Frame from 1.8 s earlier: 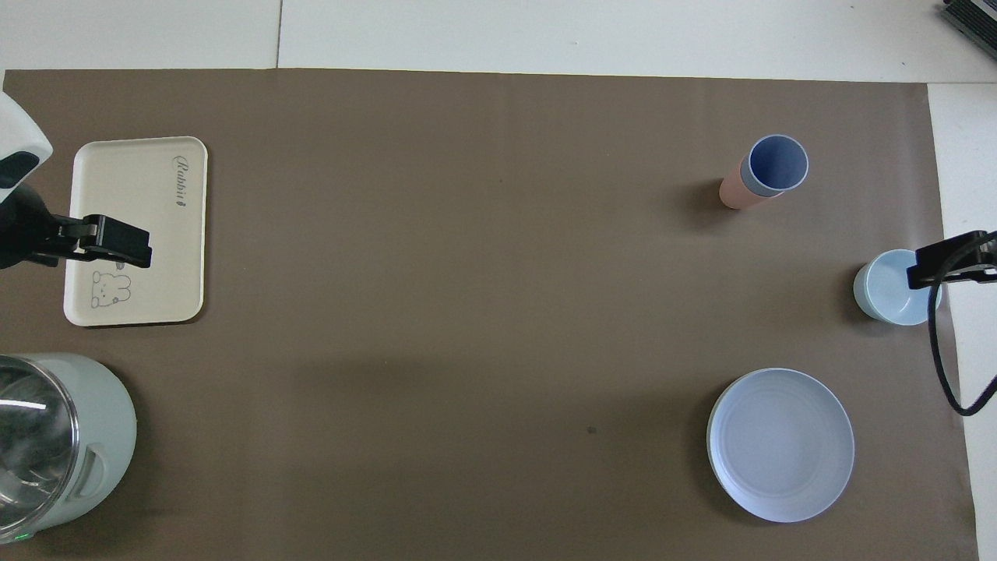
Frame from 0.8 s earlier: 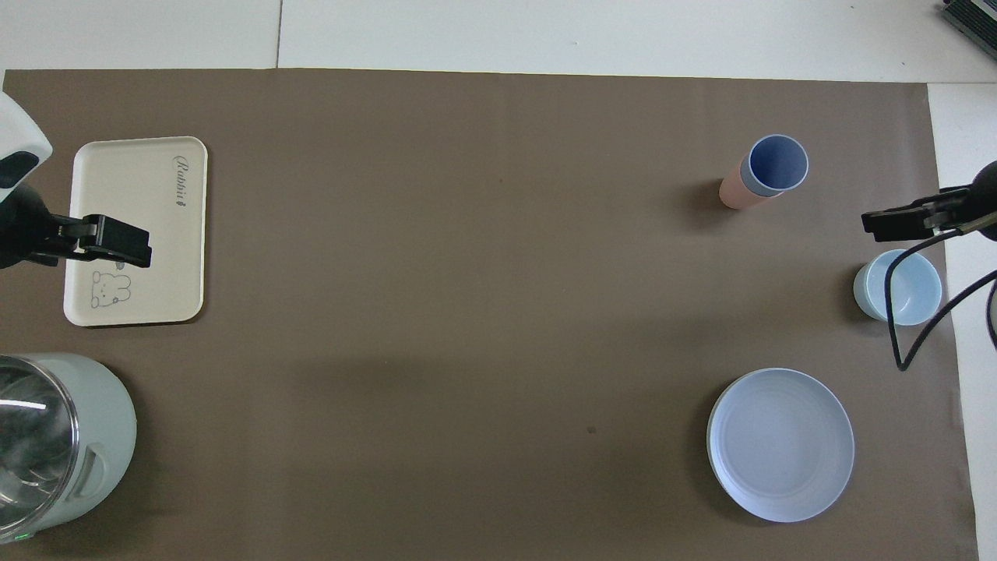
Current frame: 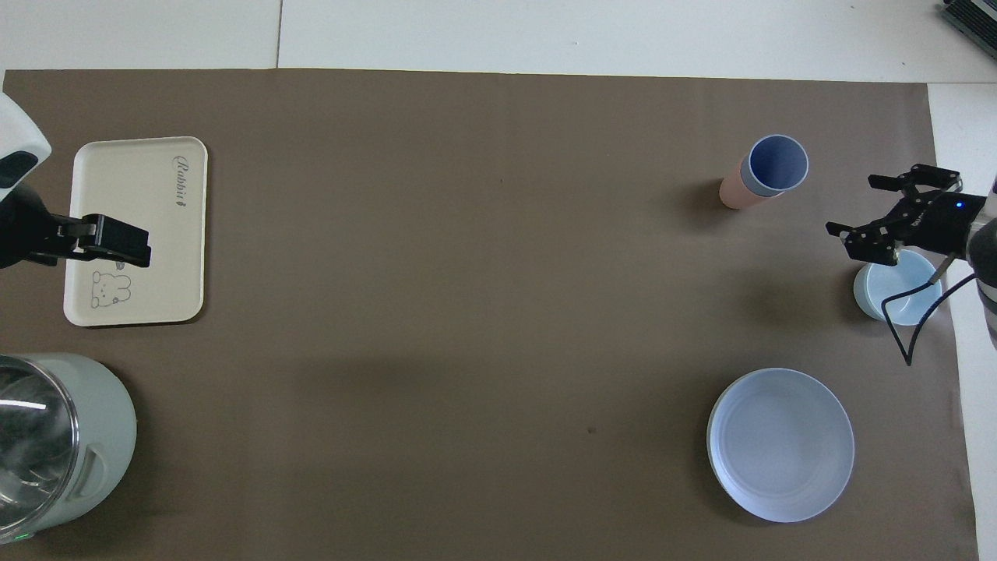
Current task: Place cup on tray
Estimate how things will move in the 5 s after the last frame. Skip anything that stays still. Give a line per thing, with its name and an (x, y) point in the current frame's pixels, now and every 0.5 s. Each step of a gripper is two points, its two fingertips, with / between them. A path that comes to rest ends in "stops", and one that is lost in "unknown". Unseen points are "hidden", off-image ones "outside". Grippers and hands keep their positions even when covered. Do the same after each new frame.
blue ribbed cup: (765, 170) (765, 170) (765, 170) (765, 170) (765, 168) (766, 164) (763, 164) (792, 149) (812, 172) (726, 206) (661, 230)
pink cup: (749, 176) (749, 176) (749, 176) (749, 176) (750, 175) (752, 173) (749, 173) (784, 162) (812, 189) (748, 228) (688, 251)
robot's left gripper: (141, 256)/(53, 256) (140, 256)/(52, 256) (141, 257)/(54, 257) (141, 257)/(53, 257) (142, 257)/(54, 257) (142, 257)/(54, 257) (145, 248)/(57, 247) (187, 229)/(110, 233) (335, 188)/(273, 215) (518, 161)/(479, 194) (593, 185)/(561, 209)
robot's right gripper: (871, 181)/(831, 224) (821, 191)/(793, 231) (801, 174)/(773, 212) (776, 164)/(747, 202) (771, 163)/(742, 200) (765, 151)/(734, 187) (757, 150)/(730, 183) (785, 137)/(758, 178) (818, 165)/(790, 215) (745, 193)/(715, 247) (683, 214)/(653, 269)

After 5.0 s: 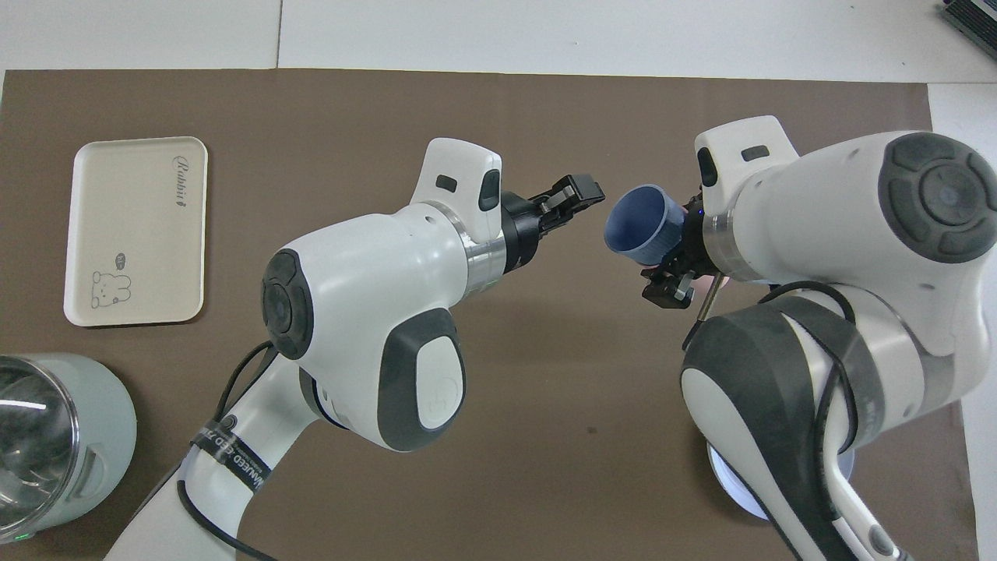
blue ribbed cup: (656, 232) (656, 232) (654, 229) (629, 195) (487, 120) (305, 145) (123, 171) (88, 201) (99, 202) stops
pink cup: (682, 252) (681, 252) (680, 252) (678, 248) (677, 244) (701, 196) (726, 147) (755, 159) (750, 170) stops
robot's left gripper: (597, 188)/(564, 211) (639, 232)/(612, 245) (622, 232)/(616, 235) (587, 192)/(582, 195) (440, 116)/(437, 121) (245, 108)/(241, 111) (69, 164)/(65, 166) (52, 198)/(47, 198) (71, 198)/(63, 200) (76, 177)/(36, 184) (35, 197)/outside
robot's right gripper: (681, 215)/(651, 270) (678, 218)/(648, 273) (680, 217)/(650, 273) (680, 215)/(650, 270) (682, 213)/(651, 268) (723, 149)/(681, 194) (734, 119)/(695, 145) (761, 141)/(728, 170) (752, 155)/(721, 184) (755, 153)/(724, 182) (766, 150)/(729, 186)

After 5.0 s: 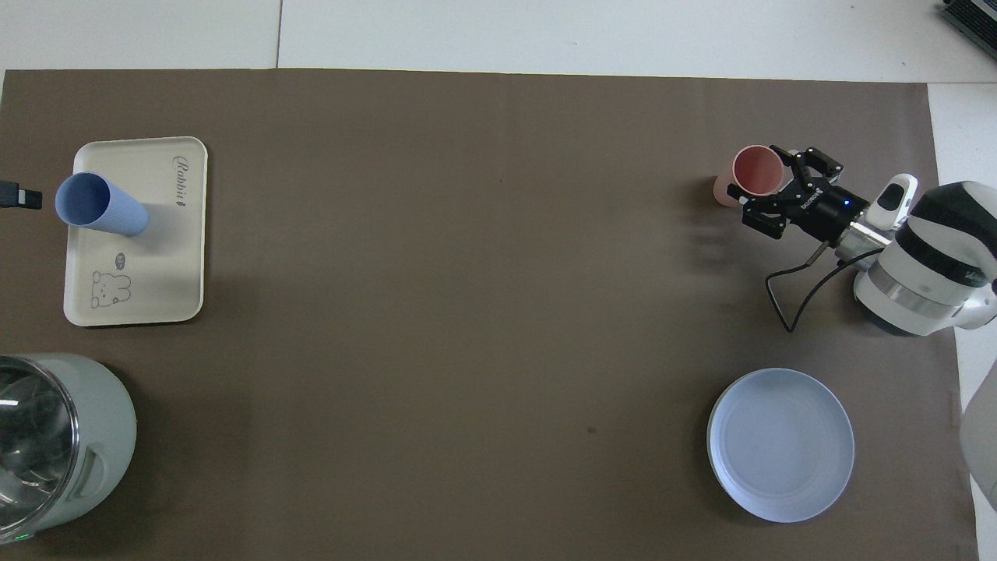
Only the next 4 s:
robot's left gripper: (32, 199)/outside (84, 214)/(4, 200) (96, 264)/(10, 254) (91, 261)/(3, 253) (93, 261)/(4, 253) (95, 261)/(6, 252) (126, 256)/(47, 253) (115, 263)/(33, 261) (106, 261)/(21, 259)
robot's right gripper: (767, 149)/(729, 185) (793, 138)/(753, 175) (834, 151)/(793, 193) (860, 188)/(803, 223) (904, 255)/(823, 261) outside/(925, 270) outside/(918, 278) outside/(914, 267) (990, 266)/(898, 264)

